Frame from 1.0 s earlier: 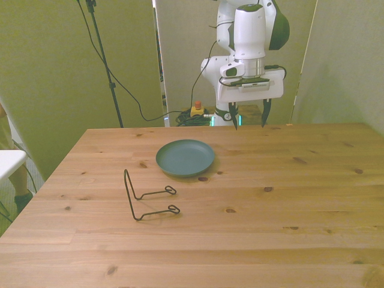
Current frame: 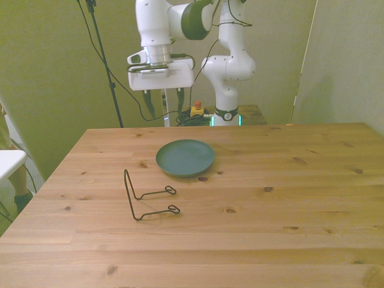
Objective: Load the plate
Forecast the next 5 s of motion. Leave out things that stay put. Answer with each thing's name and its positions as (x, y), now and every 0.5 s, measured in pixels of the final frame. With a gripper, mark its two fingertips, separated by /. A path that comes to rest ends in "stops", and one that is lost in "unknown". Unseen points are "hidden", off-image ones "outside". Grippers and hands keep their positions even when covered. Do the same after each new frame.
green plate: (185, 158) (185, 158) (185, 158) (186, 158) (188, 157) (191, 156) (183, 147) (159, 126) (156, 112) (140, 110) (117, 122)
robot gripper: (154, 118)/(179, 116) (140, 145)/(164, 140) (148, 156)/(171, 149) (157, 160)/(177, 155) (161, 160)/(176, 157) (163, 157)/(170, 157) (156, 143)/(158, 143) (134, 109)/(136, 110) (134, 86)/(137, 88) (121, 80)/(123, 82) (98, 86)/(101, 88)

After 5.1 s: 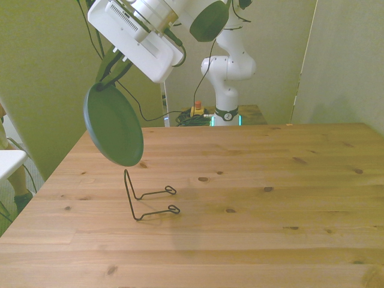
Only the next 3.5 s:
green plate: (113, 124) (125, 134) (135, 155) (139, 168) (140, 174) (141, 179) (140, 178) (143, 181)
robot gripper: (94, 88)/(97, 90) (108, 95)/(111, 98) (119, 118)/(122, 119) (125, 131)/(129, 133) (126, 138)/(130, 139) (126, 144)/(130, 145) (125, 144)/(129, 147) (123, 130)/(135, 143)

